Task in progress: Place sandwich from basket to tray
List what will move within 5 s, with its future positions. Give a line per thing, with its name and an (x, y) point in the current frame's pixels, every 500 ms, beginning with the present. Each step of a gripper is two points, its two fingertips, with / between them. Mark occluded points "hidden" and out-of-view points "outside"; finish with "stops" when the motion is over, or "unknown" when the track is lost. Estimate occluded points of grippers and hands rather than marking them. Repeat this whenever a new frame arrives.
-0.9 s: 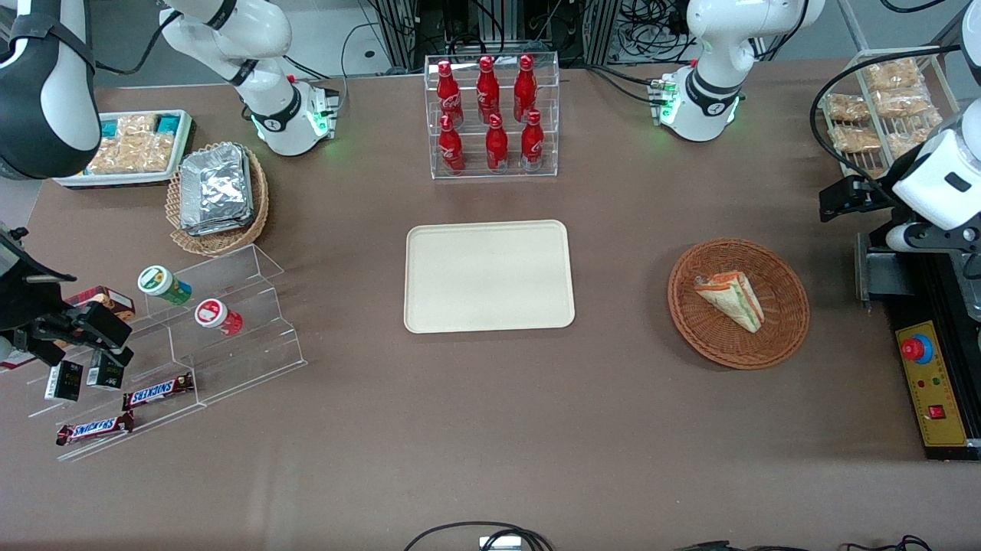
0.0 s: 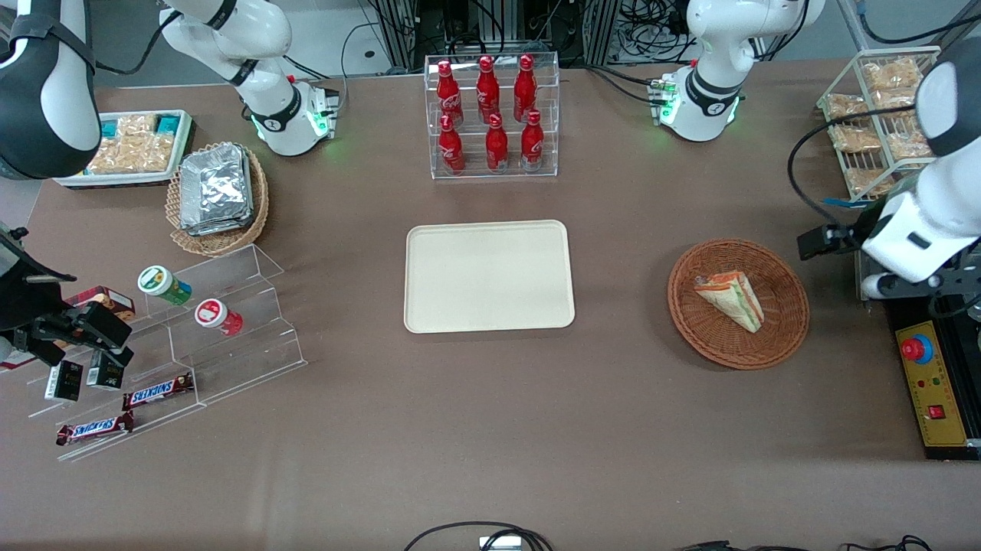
wrapped triangular sandwich: (733, 298) (733, 298) (733, 298) (733, 298) (733, 298) (737, 298) (696, 295) (625, 281) (567, 272) (533, 268) (525, 265)
gripper: (805, 254)/(865, 250) (760, 284)/(808, 271) (739, 293)/(777, 272) (727, 298)/(759, 274) (720, 299)/(745, 277) (736, 294)/(746, 285) (694, 284)/(701, 280) (617, 262)/(626, 260) (556, 251)/(564, 251) (526, 252)/(533, 253) (522, 251)/(534, 253)

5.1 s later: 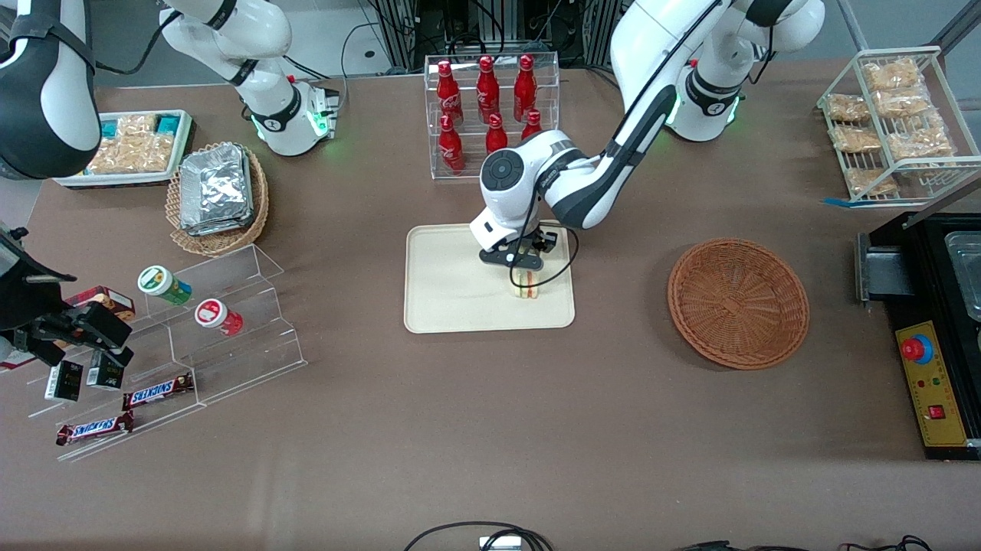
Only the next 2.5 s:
gripper: (519, 251)/(537, 253) (530, 269)/(571, 268) (630, 310)/(678, 295) (757, 286)/(815, 277) (831, 238)/(897, 236) (826, 209)/(895, 210)

